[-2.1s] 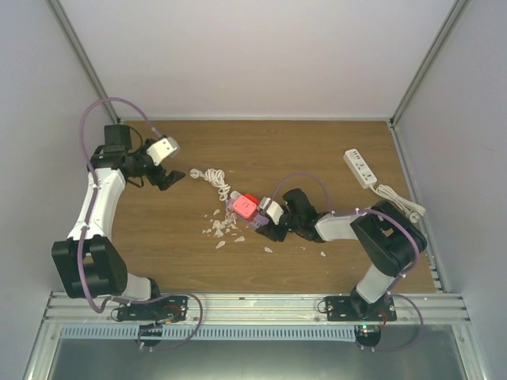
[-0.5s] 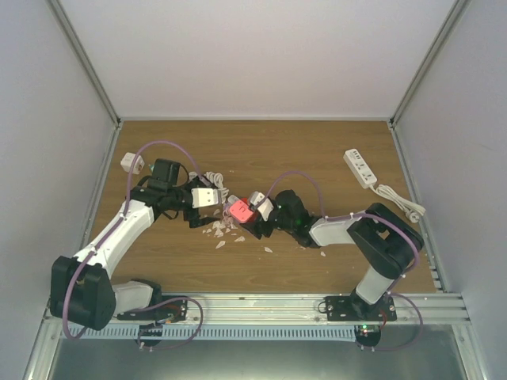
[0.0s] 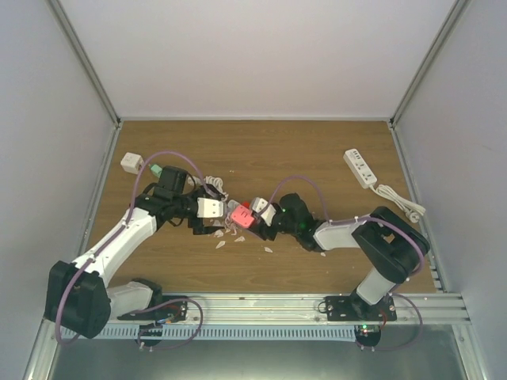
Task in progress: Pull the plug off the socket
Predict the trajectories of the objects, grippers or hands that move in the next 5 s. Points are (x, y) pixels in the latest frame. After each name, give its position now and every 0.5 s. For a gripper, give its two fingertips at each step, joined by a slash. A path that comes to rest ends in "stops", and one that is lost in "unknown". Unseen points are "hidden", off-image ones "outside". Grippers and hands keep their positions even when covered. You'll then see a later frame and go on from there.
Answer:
pink plug adapter: (242, 216) (246, 225) (249, 225) (249, 224) (249, 222) (250, 221) (250, 218) (250, 217) stops
white charger with pink cable: (234, 207) (233, 214) (238, 218) hidden hidden hidden hidden (236, 218) stops
red cube adapter: (246, 211) (247, 218) (250, 220) (251, 222) stops
purple power strip: (247, 222) (249, 226) (250, 230) stops
white coiled cord with round plug: (211, 187) (207, 197) (205, 200) stops
robot's left gripper: (223, 197)/(223, 227) (240, 210)/(236, 238) (246, 212)/(243, 237) (249, 215)/(247, 229) (250, 214)/(249, 223) (252, 216)/(250, 224) (252, 212)/(250, 222) (251, 214)/(248, 222) (249, 216)/(248, 221) stops
robot's right gripper: (245, 226)/(252, 210) (248, 234)/(252, 215) (251, 235)/(254, 216) stops

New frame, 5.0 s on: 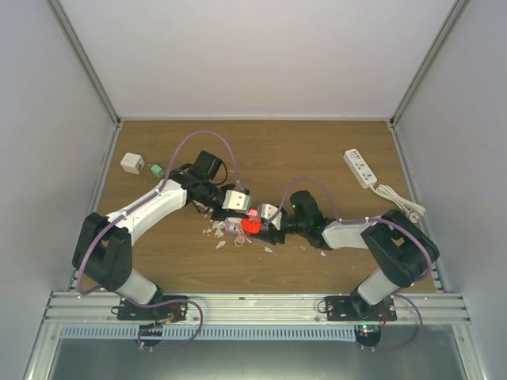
pink plug adapter: (250, 214) (248, 211) (244, 208) (242, 209) (241, 210) (240, 211) (240, 211) (239, 205) (233, 188) (237, 188) (239, 194)
robot's left gripper: (249, 212)/(248, 217) (245, 209)/(244, 214) (240, 205)/(239, 211) (238, 207)/(238, 212) (238, 208)/(237, 213) (234, 206)/(233, 219) (234, 208)/(234, 214) (234, 202)/(233, 208) (228, 185)/(228, 191) (232, 185)/(232, 191) (233, 192)/(233, 197)
robot's right gripper: (252, 235)/(255, 216) (253, 238)/(256, 215) (249, 226)/(253, 203) (247, 218)/(249, 202) (246, 214)/(247, 209) (246, 215)/(247, 210) (247, 217)/(248, 209) (251, 221)/(258, 197) (252, 220)/(252, 196) (248, 220)/(244, 194) (245, 217)/(240, 190)

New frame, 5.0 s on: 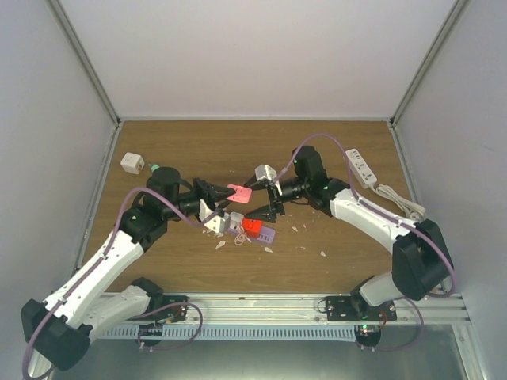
pink plug adapter: (239, 194) (241, 194) (240, 193) (232, 191) (222, 190) (197, 181) (162, 168) (132, 179) (132, 186) stops
robot's left gripper: (233, 192)/(233, 197) (236, 192)/(235, 197) (236, 191)/(235, 197) (224, 196)/(223, 201) (215, 196)/(214, 200) (196, 167)/(198, 172) (156, 168)/(159, 171) (125, 180)/(129, 181) (126, 187)/(130, 187) (128, 187)/(134, 187) (122, 189)/(135, 188)
robot's right gripper: (245, 217)/(241, 190) (247, 219)/(242, 190) (249, 221)/(243, 193) (252, 219)/(249, 185) stops

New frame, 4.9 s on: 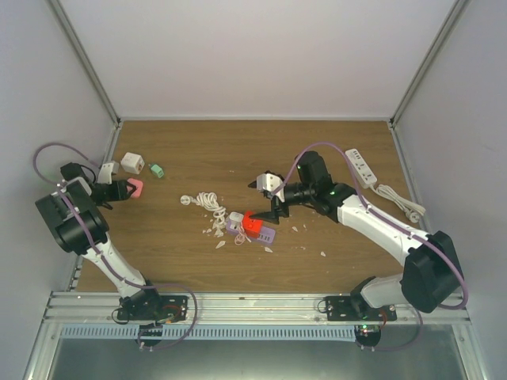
white charger with pink cable: (236, 218) (236, 218) (236, 218) (236, 218) (236, 218) (237, 218) (239, 219) (240, 219) (241, 218) (236, 213) (220, 203)
robot's left gripper: (124, 189)/(135, 188) (115, 177)/(133, 179) (160, 155)/(174, 173) (212, 187)/(214, 211) (224, 199)/(223, 222) (233, 206)/(230, 226) (238, 211)/(236, 227) (241, 216)/(240, 224) (240, 216)/(239, 224) (241, 212)/(239, 221) (235, 204)/(234, 212)
robot's right gripper: (250, 216)/(250, 186) (256, 221)/(256, 193) (262, 232)/(263, 206) (260, 234)/(261, 209) (253, 235)/(257, 212) (253, 232)/(257, 215) (257, 234)/(260, 216) (258, 235)/(260, 217) (257, 235)/(260, 217) (258, 235)/(261, 217) (261, 230)/(265, 213)

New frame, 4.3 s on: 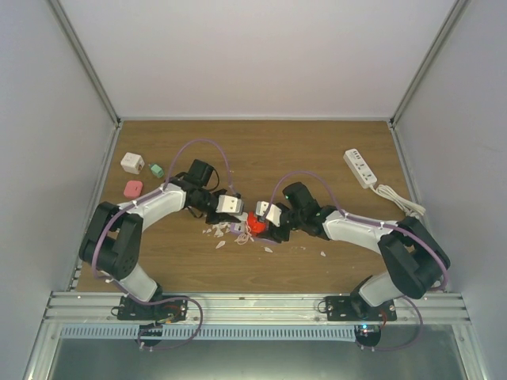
white charger with pink cable: (241, 217) (226, 207) (210, 196) (195, 186) (158, 198) (144, 211) (140, 218) stops
red cube adapter: (257, 223) (259, 221) (261, 218) (263, 215) stops
purple power strip: (253, 232) (256, 229) (259, 226) (261, 223) stops
robot's left gripper: (241, 213)/(240, 221) (238, 207)/(236, 216) (227, 199)/(227, 208) (194, 182)/(197, 189) (153, 191)/(158, 196) (137, 215)/(142, 218) (137, 215)/(142, 218) (129, 209)/(139, 214) (124, 196)/(137, 204) (131, 158)/(149, 181) (192, 156)/(198, 188)
robot's right gripper: (258, 235)/(260, 217) (260, 232)/(263, 214) (263, 227)/(268, 210) (264, 226)/(269, 209) (264, 226)/(269, 209) (264, 226)/(269, 209) (264, 226)/(269, 209) (264, 226)/(269, 209) (265, 225)/(270, 209) (266, 226)/(273, 201) (272, 233)/(280, 207)

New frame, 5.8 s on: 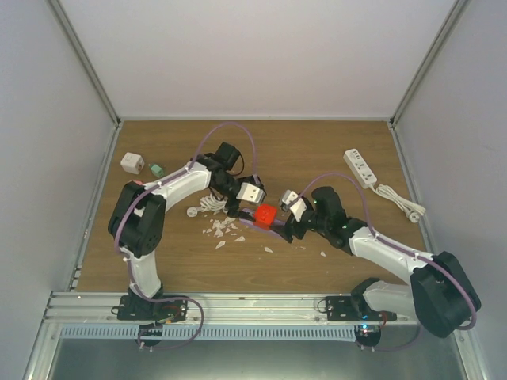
red cube adapter: (265, 216) (264, 214) (264, 209) (270, 195) (279, 188) (281, 187) stops
purple power strip: (263, 222) (264, 221) (263, 218) (269, 204) (278, 196) (280, 196) stops
white coiled cord with round plug: (213, 206) (213, 205) (213, 204) (218, 202) (229, 200) stops
robot's left gripper: (265, 196)/(255, 221) (267, 205)/(259, 223) (263, 199)/(258, 216) (266, 183)/(266, 199) (277, 178)/(279, 194) (278, 178)/(281, 193) (279, 177)/(282, 193) (279, 177)/(283, 192) (278, 179)/(281, 195) (284, 174)/(286, 190) (271, 171)/(272, 187)
robot's right gripper: (271, 227)/(284, 203) (266, 226)/(281, 203) (278, 211)/(291, 193) (299, 188)/(306, 184) (298, 186)/(300, 186) (294, 188)/(295, 188) (292, 192)/(292, 192) (292, 191)/(292, 191) stops

